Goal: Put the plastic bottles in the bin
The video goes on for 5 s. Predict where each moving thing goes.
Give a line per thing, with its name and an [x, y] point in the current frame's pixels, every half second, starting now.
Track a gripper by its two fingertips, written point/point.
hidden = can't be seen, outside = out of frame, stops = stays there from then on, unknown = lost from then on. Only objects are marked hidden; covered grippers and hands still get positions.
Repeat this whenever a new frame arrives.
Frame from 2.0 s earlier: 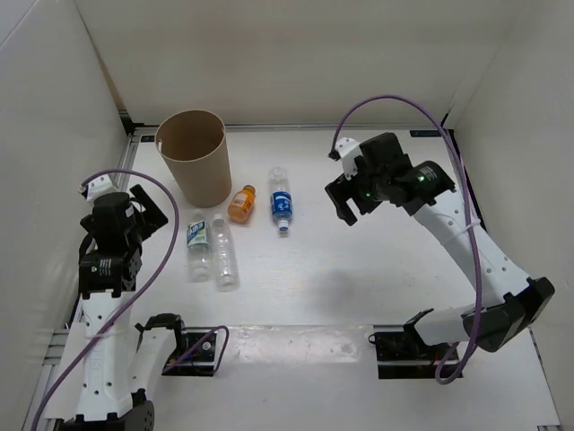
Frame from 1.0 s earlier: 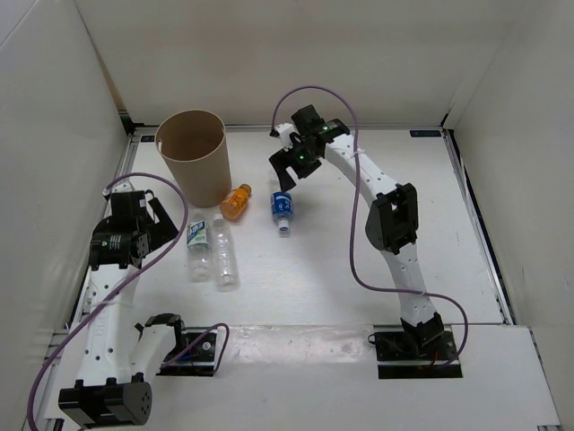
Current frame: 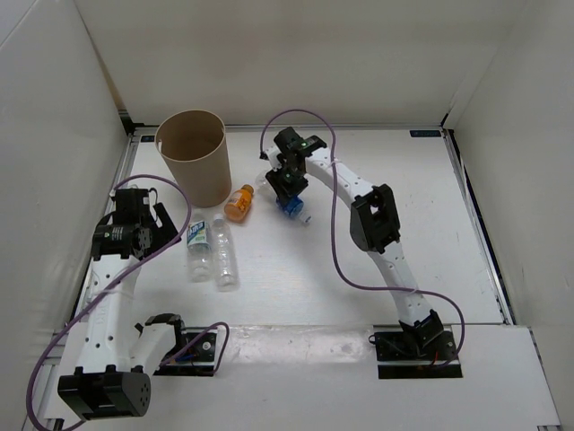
blue-label plastic bottle: [283, 198] [289, 96] [197, 87] [189, 88] [187, 112] [185, 153] stops
robot's left gripper: [140, 255]/[171, 240] [142, 248]/[172, 232] [143, 248]/[173, 232] [148, 244]/[179, 232] [148, 245]/[180, 234] [147, 237]/[178, 225] [150, 243]/[179, 228] [146, 259]/[176, 242] [151, 263]/[180, 244] [151, 267]/[181, 249] [152, 269]/[182, 251]
robot's right gripper: [284, 205]/[292, 199] [282, 120]/[292, 116] [199, 103]/[205, 90] [189, 104]/[197, 91] [187, 116]/[202, 94] [210, 88]/[231, 68] [278, 112]/[295, 114] [252, 178]/[268, 185] [250, 203]/[270, 220] [230, 202]/[248, 221] [231, 203]/[248, 221]

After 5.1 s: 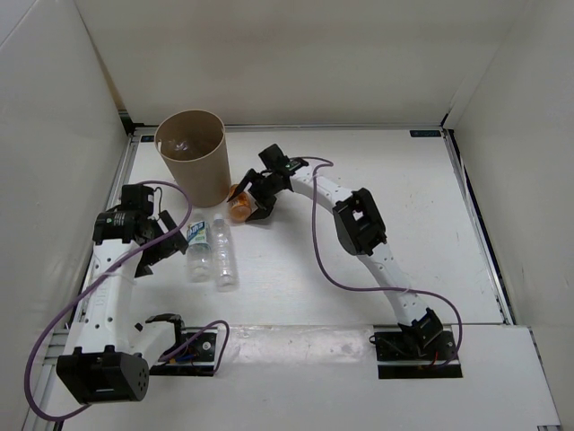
small orange bottle: [239, 204] [239, 200] [248, 202] [255, 125] [219, 97] [190, 118] [183, 128] hidden hidden hidden hidden
clear unlabelled bottle: [224, 252] [224, 252] [224, 252] [224, 252] [224, 252] [224, 252] [224, 252] [224, 252] [225, 252] [238, 248] [268, 231]
robot's left gripper: [152, 270]/[182, 252] [154, 271]/[183, 253] [155, 267]/[183, 248] [154, 256]/[182, 237] [152, 252]/[180, 233] [149, 249]/[180, 235] [140, 252]/[172, 240] [153, 244]/[184, 231] [182, 256]/[209, 243] [187, 256]/[213, 244] [192, 256]/[212, 246]
robot's right gripper: [229, 203]/[245, 220] [228, 203]/[242, 218] [238, 203]/[253, 217] [246, 142]/[262, 150] [220, 116]/[231, 104] [182, 138]/[192, 119] [183, 134]/[199, 113] [210, 98]/[231, 80] [284, 99]/[309, 84] [319, 114]/[346, 102] [326, 112]/[353, 102]

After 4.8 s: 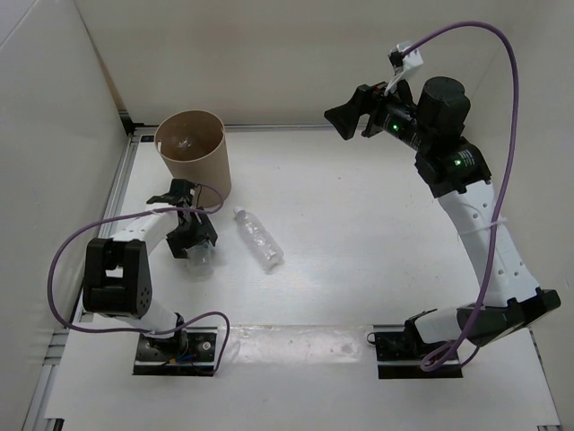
bottle with green and white label: [198, 242] [202, 236] [183, 167] [182, 126] [190, 151] [185, 155] stops
clear unlabelled bottle: [259, 239] [280, 221] [291, 210] [297, 202] [304, 195] [311, 186] [314, 181] [307, 182] [301, 186] [298, 168] [282, 86]
robot's left gripper: [189, 256]/[213, 245] [192, 251]/[214, 242] [172, 192]/[196, 180] [170, 127]/[191, 114] [163, 125]/[189, 107] [156, 145]/[183, 125] [157, 167]/[184, 146] [152, 176]/[179, 154] [142, 184]/[169, 161] [137, 210]/[164, 187] [145, 240]/[169, 217]
robot's right gripper: [325, 112]/[352, 101] [326, 128]/[352, 120] [333, 179]/[350, 164] [330, 184]/[343, 167] [326, 169]/[339, 153] [317, 163]/[329, 151] [312, 173]/[326, 171] [308, 187]/[326, 187] [300, 195]/[315, 193] [301, 197]/[310, 195] [286, 115]/[294, 106]

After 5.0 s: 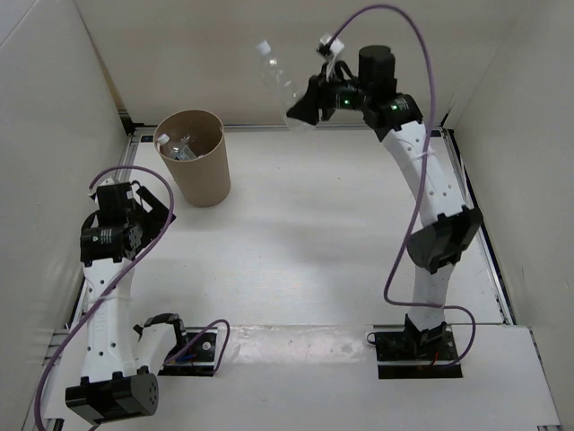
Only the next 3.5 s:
clear unlabelled bottle: [283, 86] [205, 90] [190, 85] [186, 103] [184, 146] [184, 152] stops
robot's left gripper: [145, 240]/[169, 217] [140, 237]/[166, 215] [140, 236]/[168, 216] [135, 233]/[164, 215] [133, 230]/[161, 211] [134, 224]/[164, 209] [142, 235]/[171, 222] [143, 240]/[168, 222]
robot's right gripper: [286, 115]/[294, 106] [214, 113]/[219, 100] [194, 107]/[202, 92] [190, 122]/[201, 102] [193, 110]/[209, 84] [261, 115]/[278, 97] [349, 192]/[371, 189] [391, 222]/[420, 221]

